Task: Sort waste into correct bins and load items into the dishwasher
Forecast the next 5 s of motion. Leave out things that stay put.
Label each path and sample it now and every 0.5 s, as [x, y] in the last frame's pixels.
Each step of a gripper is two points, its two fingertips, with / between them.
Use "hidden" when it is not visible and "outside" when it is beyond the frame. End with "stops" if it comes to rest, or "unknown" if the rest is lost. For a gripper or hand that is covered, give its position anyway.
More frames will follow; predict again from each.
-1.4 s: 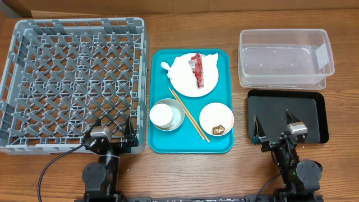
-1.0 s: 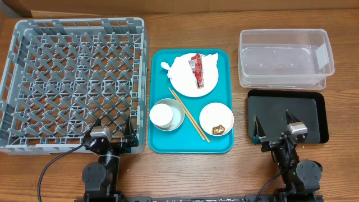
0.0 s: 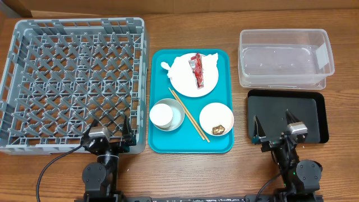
red wrapper: [197, 70] [197, 70] [197, 70] [197, 70] [197, 70] [197, 70] [197, 70] [197, 71] [201, 68] [225, 35] [269, 38]
crumpled white napkin: [209, 62] [209, 62] [209, 62] [209, 62] [209, 62] [209, 62] [209, 62] hidden hidden [229, 31] [278, 43]
robot's right gripper: [256, 116]/[286, 111] [256, 116]/[286, 111] [263, 110]/[292, 108] [253, 93]/[281, 94] [239, 75]/[266, 73] [208, 49]/[234, 42] [199, 62]/[220, 57] [191, 73]/[209, 69] [202, 75]/[203, 75] [235, 33]/[235, 33] [278, 32]/[285, 34]

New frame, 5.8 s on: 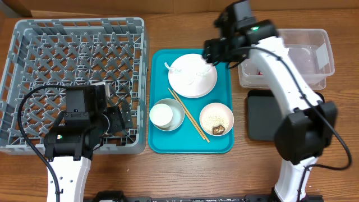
crumpled white napkin: [184, 71] [184, 71] [197, 61] [226, 41] [244, 48] [261, 55] stops
robot's right gripper: [202, 58]/[220, 56] [184, 78]/[199, 76] [197, 83]/[197, 83] [254, 27]/[254, 27] [284, 33]/[296, 38] [297, 54]/[314, 62] [291, 90]/[311, 97] [221, 108]/[240, 107] [194, 112]/[207, 112] [193, 112]/[203, 113] [197, 115]/[204, 116]

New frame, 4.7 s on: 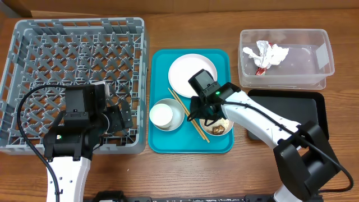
pale pink bowl: [217, 119] [218, 115] [219, 112] [227, 107] [260, 97] [269, 97] [273, 100] [271, 98] [269, 96] [267, 94] [235, 102]
brown food scrap: [218, 130] [220, 125] [221, 121] [229, 115] [261, 104] [272, 109] [278, 118] [281, 118] [284, 118] [287, 118] hidden
white rice: [215, 122] [217, 119] [219, 115] [226, 110] [259, 99] [269, 106] [273, 118] stops
robot's right gripper: [194, 112]/[203, 113] [198, 116]/[205, 117] [203, 118]/[204, 118] [208, 101]/[208, 101] [251, 84]/[252, 84] [266, 90]/[266, 90] [277, 91]/[277, 91] [285, 90]/[285, 90] [283, 92]/[283, 92] [261, 88]/[261, 88] [212, 105]/[212, 105]

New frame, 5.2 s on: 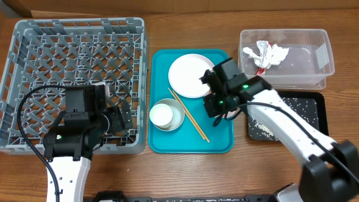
pale pink bowl: [225, 104] [215, 111] stops
white cup: [161, 115] [161, 115] [161, 115] [161, 115] [163, 116] [166, 116] [169, 101] [172, 85] [175, 68] [176, 71] [176, 73]
robot's left gripper: [100, 119]/[129, 113] [100, 119]/[129, 113] [100, 119]/[129, 113] [100, 120]/[129, 113] [100, 120]/[129, 113] [100, 120]/[129, 113] [100, 120]/[129, 114] [123, 100]/[148, 99] [145, 75]/[162, 86] [159, 74]/[171, 92] [168, 74]/[178, 95]
robot's right gripper: [206, 107]/[207, 107] [199, 120]/[208, 117] [180, 110]/[193, 105] [172, 115]/[183, 112] [173, 115]/[180, 114] [177, 116]/[179, 115] [181, 115]/[181, 115] [202, 71]/[202, 71] [190, 70]/[190, 70] [188, 74]/[188, 74] [187, 76]/[187, 76]

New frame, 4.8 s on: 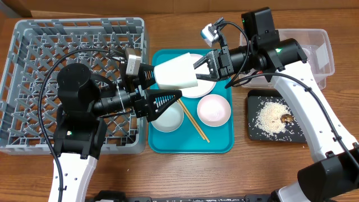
white cup: [176, 72] [177, 74] [176, 68] [147, 82] [117, 96] [95, 109] [100, 119] [99, 118] stops
robot's left gripper: [168, 75]/[178, 97] [169, 76]/[177, 91] [165, 72]/[174, 83] [137, 80]/[153, 81] [74, 107]/[93, 99] [82, 111]/[99, 104] [88, 118]/[106, 111] [82, 112]/[109, 101] [147, 82]/[174, 89] [189, 109]/[208, 122] [184, 123]/[193, 128]
robot's right gripper: [187, 75]/[187, 75] [187, 77]/[187, 77] [184, 78]/[185, 80] [221, 80]/[230, 83] [278, 76]/[289, 80] [280, 77]/[291, 82] [280, 78]/[291, 82] [284, 81]/[297, 86] [309, 82]/[333, 99] [305, 79]/[333, 100] [305, 79]/[333, 100]

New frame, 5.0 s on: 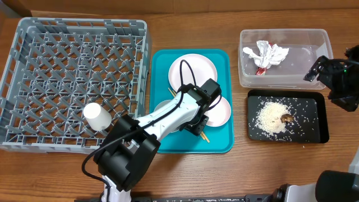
light grey bowl: [169, 116] hidden hidden [115, 60] [110, 66] [97, 70] [97, 73] [108, 69] [115, 65] [119, 65] [120, 64]
robot's left gripper: [184, 123]/[193, 128] [188, 109]/[188, 109] [148, 65]/[148, 65] [123, 58]/[123, 58] [114, 61]/[114, 61] [97, 75]/[100, 69] [98, 69]/[98, 69] [113, 65]/[113, 65] [120, 62]/[120, 62] [119, 64]/[119, 64] [125, 63]/[125, 63]

